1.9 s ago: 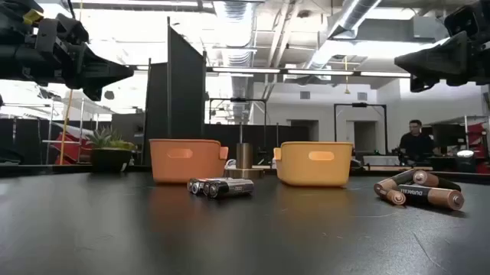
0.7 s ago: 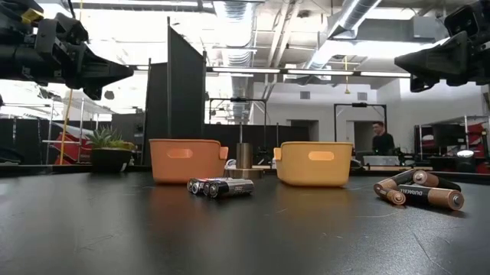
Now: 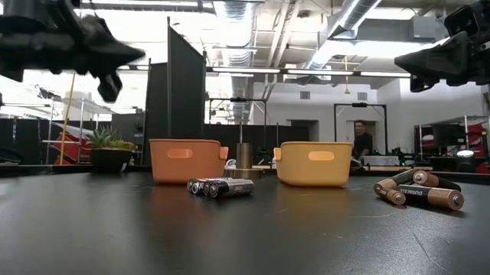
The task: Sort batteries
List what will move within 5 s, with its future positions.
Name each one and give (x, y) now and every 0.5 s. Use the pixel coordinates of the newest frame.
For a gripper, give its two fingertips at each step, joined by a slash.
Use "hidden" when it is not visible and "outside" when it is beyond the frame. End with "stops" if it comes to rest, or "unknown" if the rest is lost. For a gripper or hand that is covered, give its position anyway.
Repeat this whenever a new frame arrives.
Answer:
silver Energizer battery: (231, 188) (231, 188) (231, 188) (231, 188) (231, 188) (231, 188) (231, 188) (232, 188) (232, 189) (253, 189) (258, 189)
left gripper: (145, 54)/(142, 52) (186, 0)/(178, 0) (276, 33)/(263, 53) (300, 96)/(282, 112) (266, 153)/(254, 155) (243, 184)/(231, 177) (238, 183)/(223, 175) (242, 190)/(226, 182) (246, 197)/(229, 189) (247, 203)/(225, 196) (255, 180)/(254, 175)

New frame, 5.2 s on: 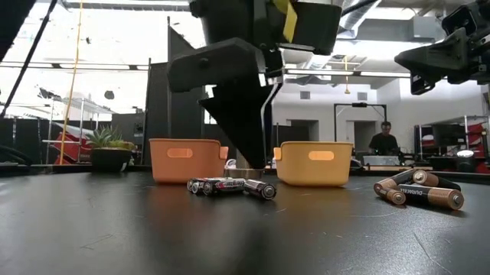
silver Energizer battery: (260, 189) (260, 189) (260, 189) (264, 189) (279, 172) (304, 131) (266, 95) hidden hidden hidden hidden
left gripper: (259, 171)/(265, 167) (262, 182)/(275, 172) (250, 198)/(266, 190) (260, 200)/(270, 193) (281, 181)/(288, 176) (306, 136)/(312, 133) (267, 98)/(272, 96) (236, 109)/(241, 107) (211, 132)/(216, 130) (186, 155)/(191, 153) (215, 103)/(222, 99)

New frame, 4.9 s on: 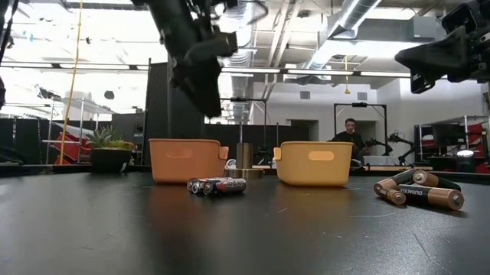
copper and black Duracell battery: (436, 182) (436, 182) (436, 182) (436, 182) (436, 182) (436, 182) (435, 182) (436, 182) (439, 162) (398, 119) (319, 91)
copper and black Duracell battery: (397, 181) (397, 181) (397, 181) (397, 181) (397, 181) (397, 181) (395, 181) (394, 182) (393, 184) (389, 189) (389, 189)
left gripper: (212, 118)/(219, 115) (227, 44)/(237, 35) (224, 34)/(234, 24) (223, 42)/(234, 33) (223, 50)/(234, 41) (223, 57)/(234, 48) stops
right gripper: (395, 57)/(397, 60) (397, 55)/(401, 55) (412, 49)/(436, 34) (418, 92)/(446, 83) (424, 136)/(456, 132) (423, 170)/(462, 172) (426, 184)/(462, 201) (435, 186)/(452, 196) (436, 168)/(451, 176) (392, 126)/(403, 130) (311, 107)/(322, 110)

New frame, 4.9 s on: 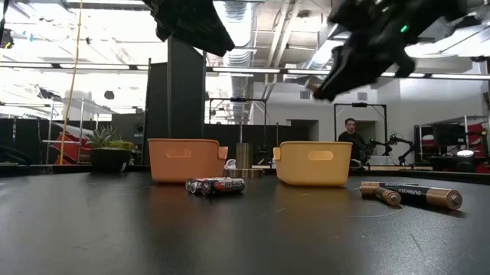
right gripper: (315, 97)/(326, 101) (296, 145)/(303, 149) (326, 117)/(339, 120) (357, 89)/(374, 90) (389, 140)/(415, 145) (410, 178)/(437, 187) (402, 185)/(424, 195) (408, 187)/(432, 197) (404, 191)/(417, 197) (403, 192)/(411, 196) (394, 160)/(401, 163)

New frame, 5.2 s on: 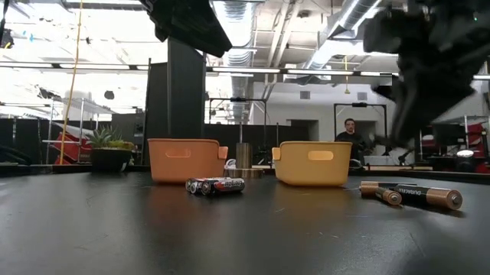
copper and black Duracell battery: (391, 142) (315, 97) hidden hidden hidden hidden hidden hidden hidden hidden hidden
left gripper: (220, 57)/(231, 48) (220, 58)/(231, 48) (220, 58)/(230, 47) (217, 60)/(227, 49) (214, 79)/(224, 70) (217, 101)/(226, 94) (218, 96)/(225, 88) (218, 93)/(222, 84) (217, 92)/(222, 85) (221, 95)/(226, 87) (222, 94)/(227, 86)
right gripper: (390, 144)/(396, 147) (315, 99)/(319, 102) (315, 151)/(321, 154) (304, 127)/(313, 131) (337, 99)/(354, 99) (379, 109)/(403, 105) (371, 151)/(388, 153) (370, 177)/(383, 184) (370, 178)/(383, 187) (366, 180)/(377, 187) (373, 186)/(382, 193)

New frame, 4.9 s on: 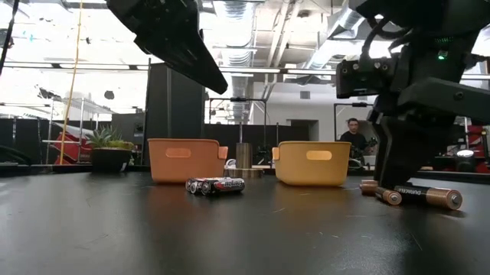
silver Energizer battery: (223, 186) (223, 186) (223, 186) (223, 186) (223, 186) (223, 186) (223, 186) (223, 186) (223, 186) (226, 187) (241, 188)
copper and black Duracell battery: (387, 188) (378, 187) (379, 135) (329, 134) hidden hidden hidden hidden hidden hidden hidden
left gripper: (222, 94)/(227, 86) (223, 94)/(227, 86) (218, 95)/(224, 86) (213, 96)/(219, 89) (217, 119)/(226, 110) (221, 144)/(230, 135) (219, 161)/(227, 154) (217, 179)/(224, 172) (216, 181)/(223, 175) (217, 185)/(225, 179) (228, 192)/(234, 186)
right gripper: (374, 186)/(384, 193) (367, 189)/(372, 194) (369, 137)/(374, 140) (323, 136)/(327, 139) (302, 125)/(307, 129) (301, 111)/(308, 116) (302, 101)/(311, 106) (302, 91)/(313, 95) stops

